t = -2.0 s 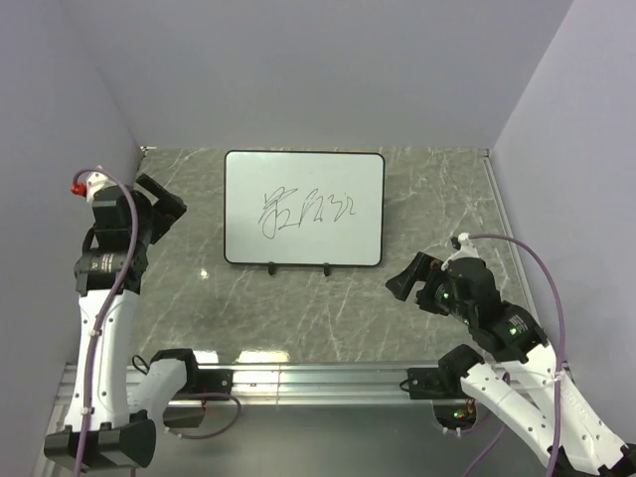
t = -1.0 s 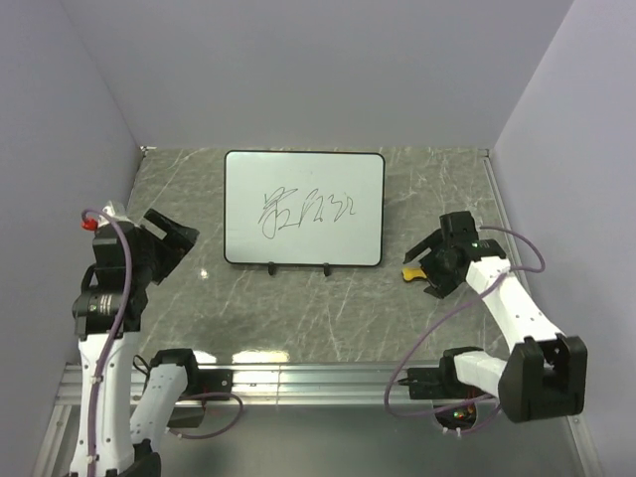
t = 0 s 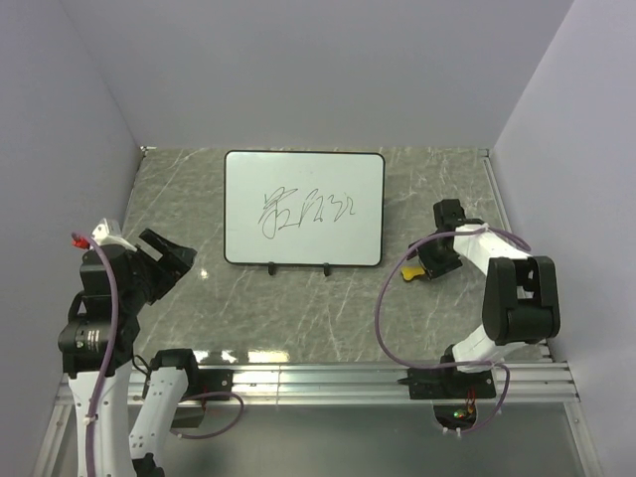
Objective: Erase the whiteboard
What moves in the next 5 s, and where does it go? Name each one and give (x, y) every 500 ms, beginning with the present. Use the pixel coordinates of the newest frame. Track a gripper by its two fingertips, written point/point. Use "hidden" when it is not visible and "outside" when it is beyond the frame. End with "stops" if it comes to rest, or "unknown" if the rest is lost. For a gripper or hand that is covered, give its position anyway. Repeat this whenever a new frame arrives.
yellow bone-shaped eraser: (415, 273) (412, 272) (406, 279) (400, 281) (401, 259) (400, 256) (397, 240) (367, 221) (300, 213) (267, 205) (269, 213)
robot's left gripper: (169, 272)/(192, 249) (172, 274)/(195, 251) (166, 264)/(193, 240) (198, 221)/(221, 210) (217, 193)/(227, 186) (229, 181)/(233, 177) (248, 183)/(249, 182) (252, 211)/(252, 210) (256, 218)/(256, 218) stops
robot's right gripper: (410, 260)/(419, 277) (413, 269)/(416, 274) (402, 276)/(407, 282) (396, 279)/(402, 284) (399, 256)/(405, 260) (397, 254)/(403, 259) (394, 240)/(400, 244) (371, 220)/(377, 224) (294, 210)/(301, 212) (261, 204)/(267, 206) (262, 204)/(269, 206)

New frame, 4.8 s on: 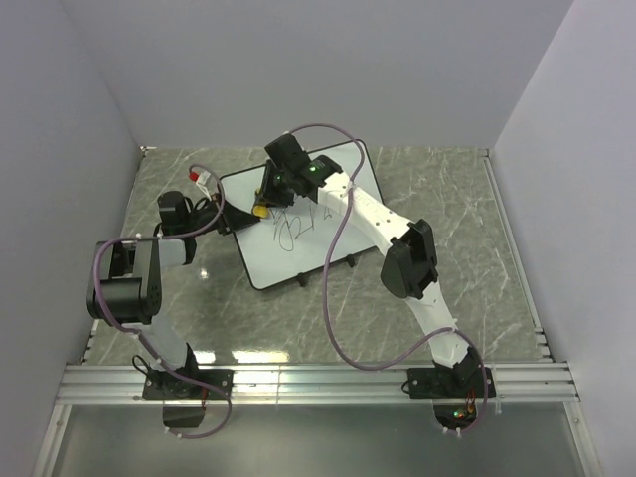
yellow bone-shaped eraser: (260, 204) (284, 232) (269, 244) (264, 255) (318, 243) (272, 249) (280, 246) (312, 257) (286, 263) (292, 259) (321, 244)
robot's right gripper: (258, 202)/(265, 204) (283, 229)/(290, 231) (278, 234)/(285, 235) (256, 257)/(263, 256) (323, 240)/(330, 242) (279, 247)/(286, 247) (264, 235)/(271, 235) (310, 256)/(317, 256) (294, 258)/(301, 257) (272, 265)/(280, 264) (326, 237)/(333, 239)

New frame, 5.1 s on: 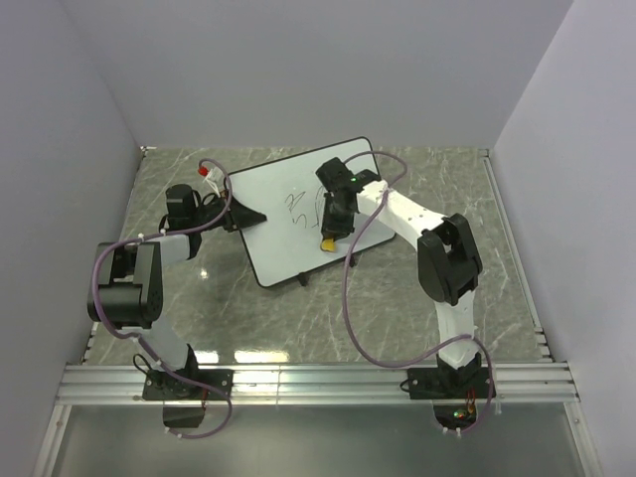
yellow bone-shaped eraser: (329, 238) (270, 191) (293, 205) (297, 205) (294, 177) (304, 204) (281, 243) (350, 215) (347, 207) (281, 207) (312, 213)
robot's right gripper: (325, 237)/(331, 239) (267, 187)/(274, 190) (292, 204)/(298, 207) (294, 210)/(300, 213) (294, 173)/(299, 177) (302, 200)/(308, 204) (277, 242)/(284, 244) (347, 213)/(353, 217) (369, 206)/(374, 210) (277, 203)/(283, 206) (312, 212)/(318, 215)

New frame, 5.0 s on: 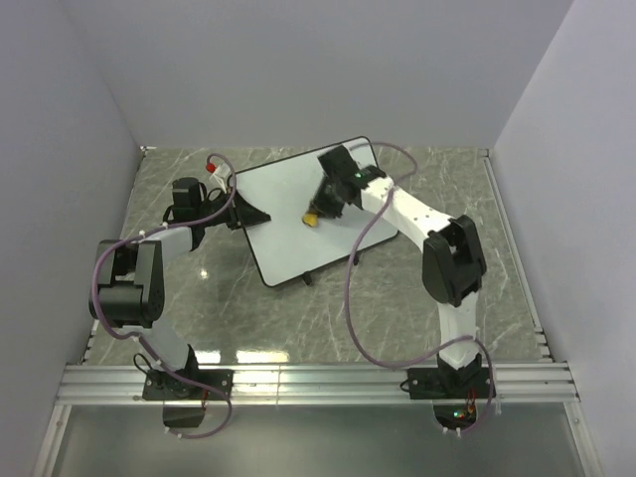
yellow bone-shaped eraser: (313, 214) (350, 223) (318, 173) (334, 191) (351, 194) (348, 174) (366, 203) (359, 177) (357, 177) (373, 217) (396, 250)
robot's right gripper: (313, 212)/(319, 215) (348, 221)/(354, 224) (311, 166)/(316, 171) (335, 204)/(340, 208) (352, 200)/(357, 205) (336, 159)/(340, 164) (366, 206)/(369, 212) (358, 184)/(362, 190) (349, 160)/(353, 166) (371, 223)/(375, 228) (395, 245)/(400, 250)

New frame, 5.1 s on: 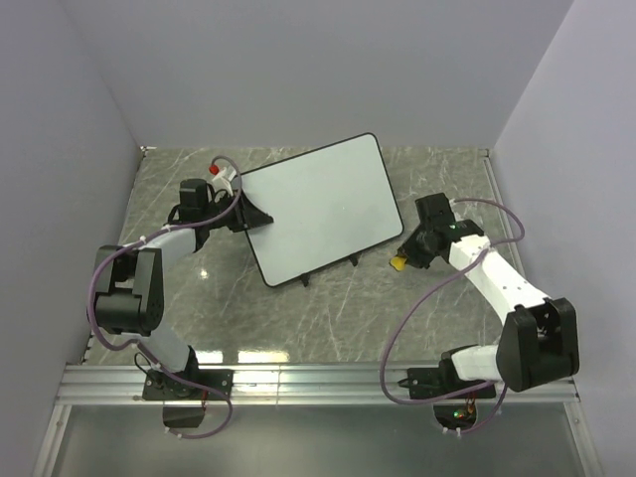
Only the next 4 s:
black-framed whiteboard: (321, 209) (320, 210) (318, 209) (314, 207) (303, 194) stops
yellow bone-shaped eraser: (402, 258) (412, 268) (415, 270) (417, 279) (405, 273) stops
robot's left gripper: (266, 221)/(271, 220) (263, 223)/(269, 222) (255, 225)/(264, 223) (247, 222)/(259, 220) (206, 235)/(234, 229) (200, 246)/(229, 240) (189, 234)/(218, 225) (197, 235)/(227, 225) (180, 242)/(209, 224)
robot's right gripper: (401, 255)/(406, 260) (411, 264)/(417, 269) (415, 266)/(421, 271) (416, 275)/(426, 282) (409, 271)/(437, 290) (409, 271)/(437, 289) (402, 257)/(431, 272) (355, 224)/(387, 226) (377, 235)/(409, 238)

